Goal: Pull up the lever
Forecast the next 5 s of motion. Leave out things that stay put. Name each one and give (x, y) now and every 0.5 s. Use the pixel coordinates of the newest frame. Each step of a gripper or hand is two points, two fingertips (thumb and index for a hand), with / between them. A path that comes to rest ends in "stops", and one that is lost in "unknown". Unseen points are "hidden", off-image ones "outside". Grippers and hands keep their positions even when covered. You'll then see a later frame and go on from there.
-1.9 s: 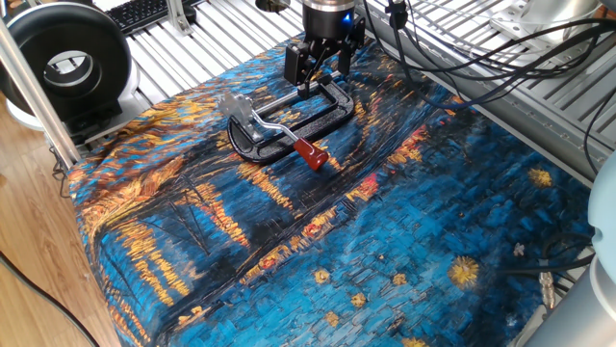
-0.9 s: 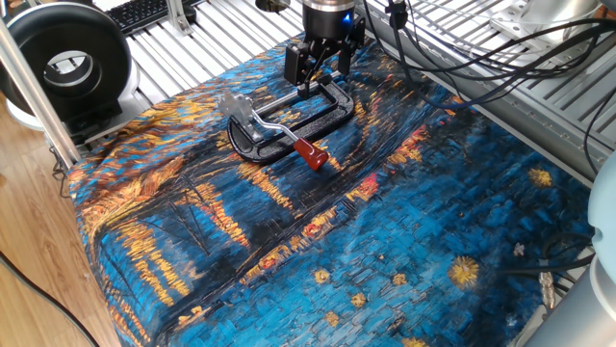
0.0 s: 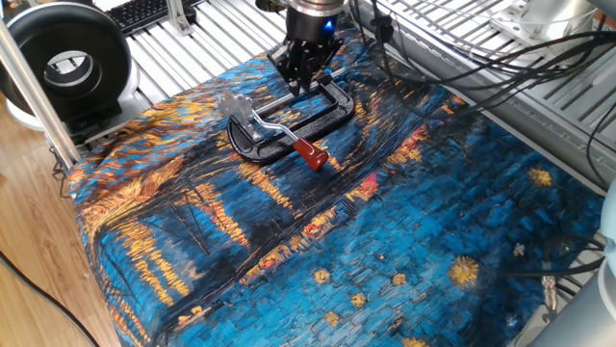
gripper: (296, 91)/(297, 91) (291, 98)/(292, 97) (290, 114)/(291, 113) (297, 123)/(297, 123) (295, 125)/(295, 125) (290, 130)/(291, 130) (290, 124)/(292, 122) (284, 123)/(289, 119) (277, 125)/(282, 121) (273, 124)/(279, 119) (274, 122)/(280, 116)

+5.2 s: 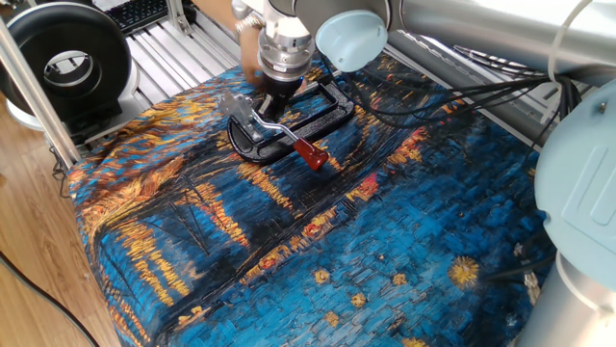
human hand: (259, 88)/(283, 94) (264, 92)/(293, 101) (270, 97)/(306, 110) (269, 100)/(308, 116) stops
gripper: (271, 122)/(277, 115) (269, 122)/(276, 115) (271, 121)/(278, 114) (277, 128)/(283, 122) (286, 136)/(293, 129) (286, 138)/(292, 132) (286, 138)/(292, 133) (288, 142)/(294, 137) (291, 137)/(297, 133) (286, 133)/(295, 126) (283, 138)/(292, 131)

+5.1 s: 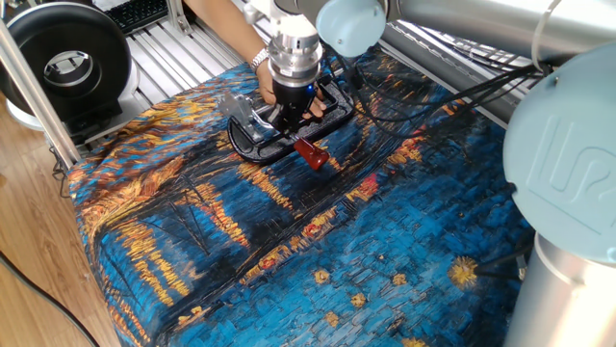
gripper: (284, 139)/(292, 132) (286, 141)/(291, 137) (286, 139)/(291, 135) (285, 137)/(292, 133) (291, 134)/(294, 131) (280, 138)/(291, 130) (287, 136)/(297, 129) (289, 135)/(301, 127) (290, 134)/(302, 126) (297, 132)/(307, 125) (316, 134)/(327, 126)

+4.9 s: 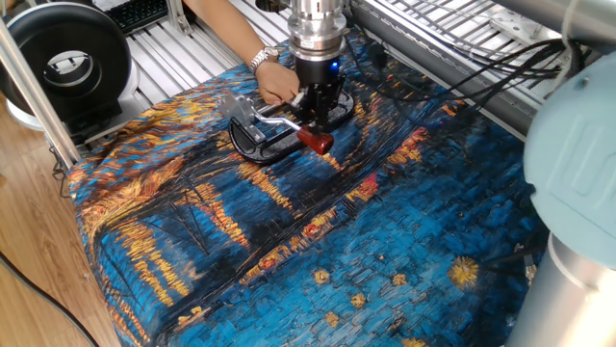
metal lever with red knob: (295, 128) (295, 128) (295, 128) (295, 128) (295, 128) (295, 127) (294, 123) (292, 118) (289, 115) stops
gripper: (312, 133)/(322, 125) (328, 137)/(337, 130) (338, 148)/(346, 141) (337, 164)/(346, 157) (333, 171)/(342, 164) (324, 164)/(333, 158) (321, 150)/(330, 144) (309, 131)/(318, 125) (316, 140)/(324, 133) (316, 144)/(325, 138) (312, 131)/(321, 125)

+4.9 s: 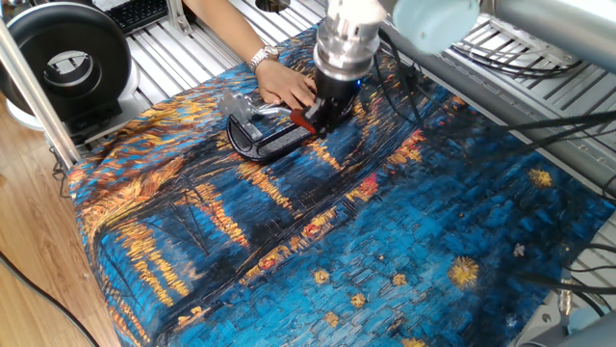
metal lever with red knob: (289, 114) (289, 112) (289, 112) (289, 112) (289, 112) (289, 112) (283, 106) (277, 95) (271, 85) (268, 78) (268, 77)
human hand: (276, 102)/(303, 113) (276, 102)/(299, 111) (276, 102)/(303, 114) (276, 102)/(303, 114) (276, 102)/(303, 114) (276, 102)/(303, 114) (275, 103)/(302, 114) (275, 103)/(302, 114) (276, 103)/(303, 115) (271, 104)/(302, 116) (258, 105)/(297, 117)
gripper: (313, 133)/(322, 127) (313, 135)/(324, 129) (336, 149)/(342, 145) (330, 151)/(334, 149) (325, 154)/(329, 151) (320, 144)/(324, 141) (309, 126)/(314, 123) (292, 95)/(296, 93) (279, 80)/(285, 77) stops

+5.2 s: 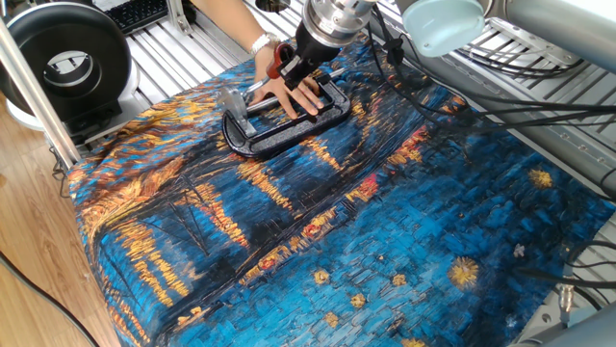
metal lever with red knob: (268, 77) (269, 77) (269, 76) (268, 74) (265, 69) (262, 65) stops
gripper: (282, 82)/(286, 79) (283, 83)/(287, 81) (281, 82)/(284, 80) (279, 79)/(283, 76) (273, 69)/(277, 66) (264, 65)/(268, 62) (260, 64)/(263, 61) (265, 75)/(270, 72) (286, 88)/(286, 88) (301, 100)/(301, 100) (302, 100)/(302, 99)

